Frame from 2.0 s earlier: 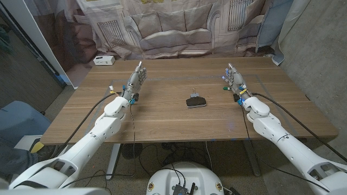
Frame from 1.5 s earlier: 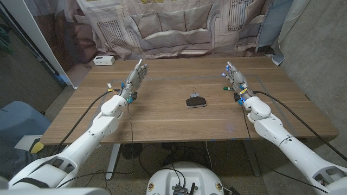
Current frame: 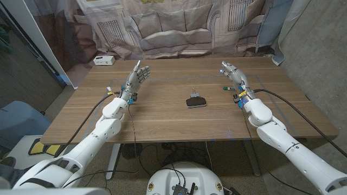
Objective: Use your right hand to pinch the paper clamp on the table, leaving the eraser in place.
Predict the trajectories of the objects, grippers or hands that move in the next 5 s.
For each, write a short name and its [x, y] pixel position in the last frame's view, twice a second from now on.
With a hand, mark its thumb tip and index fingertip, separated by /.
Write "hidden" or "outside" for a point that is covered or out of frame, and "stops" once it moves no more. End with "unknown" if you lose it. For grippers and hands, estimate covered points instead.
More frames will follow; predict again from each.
right robot hand: [223, 62]/[223, 65] [218, 66]/[221, 62] [214, 70]/[220, 62] [213, 75]/[220, 61] [212, 78]/[218, 61] [210, 80]/[214, 61] [209, 82]/[210, 62] [207, 85]/[207, 64] [205, 87]/[204, 67] [204, 89]/[201, 69] [202, 90]/[199, 72]

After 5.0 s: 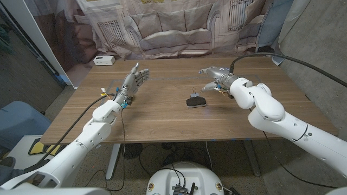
right robot hand: [202, 90]/[199, 72] [199, 93]/[196, 75] [197, 94]/[195, 76] [196, 95]/[194, 77] [196, 95]/[194, 78] [195, 96]/[194, 79] [195, 96]/[194, 80] [195, 97]/[194, 82] stops

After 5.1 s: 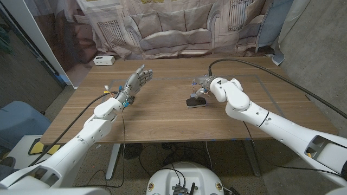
blue binder clip: [195, 94] [195, 94] [195, 94] [195, 94] [195, 94] [194, 94] [193, 94] [193, 93] [194, 91] [194, 88] [194, 85]
right robot hand: [196, 97]/[192, 84] [196, 97]/[192, 85] [196, 97]/[192, 86] [196, 97]/[193, 87] [196, 97]/[193, 87] [195, 97]/[193, 88] [195, 97]/[192, 88] [195, 95]/[192, 87] [195, 93]/[193, 84] [195, 90]/[193, 81] [195, 88]/[194, 79]

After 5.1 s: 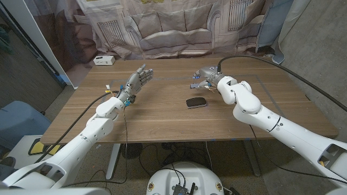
blue binder clip: [194, 84] [195, 84] [195, 83] [195, 82] [195, 81] [195, 80] stops
right robot hand: [195, 87]/[194, 78] [196, 86]/[195, 77] [196, 85]/[196, 76] [196, 84]/[196, 75] [196, 83]/[197, 75] [195, 82]/[198, 74] stops

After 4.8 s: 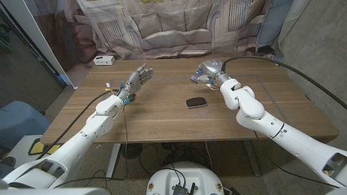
blue binder clip: [195, 78] [195, 77] [198, 77] [199, 77] [199, 77] [199, 78] [198, 80] [198, 80] [198, 82] [198, 84] [197, 86]
right robot hand: [195, 81]/[197, 73] [196, 79]/[199, 71] [198, 79]/[201, 71] [199, 79]/[202, 70] [199, 80]/[202, 71] [199, 81]/[202, 72] [198, 82]/[201, 72] [198, 83]/[201, 73] [199, 84]/[200, 75] [198, 87]/[199, 77] [197, 89]/[198, 79]

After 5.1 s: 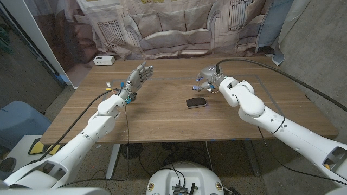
blue binder clip: [197, 87] [196, 89] [195, 92] stops
right robot hand: [197, 89]/[198, 80] [197, 92]/[197, 82] [196, 94]/[195, 84] [197, 96]/[194, 87] [197, 97]/[194, 87] [198, 98]/[194, 87] [198, 98]/[194, 87] [198, 97]/[194, 85] [197, 94]/[194, 82] [193, 90]/[195, 77] [191, 87]/[196, 74]

